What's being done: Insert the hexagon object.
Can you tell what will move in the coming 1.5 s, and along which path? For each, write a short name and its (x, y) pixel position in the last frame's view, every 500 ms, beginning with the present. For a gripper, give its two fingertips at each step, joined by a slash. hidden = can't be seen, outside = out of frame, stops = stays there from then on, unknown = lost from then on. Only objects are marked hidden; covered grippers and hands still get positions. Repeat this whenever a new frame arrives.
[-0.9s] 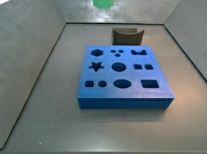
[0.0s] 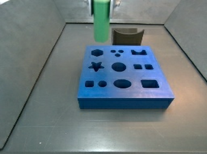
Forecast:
green hexagonal peg: (102, 20) (98, 32) (97, 36) (97, 43)
robot gripper: (92, 15)/(111, 18) (90, 28)/(106, 31) (89, 33)/(104, 36) (90, 39)/(104, 43)

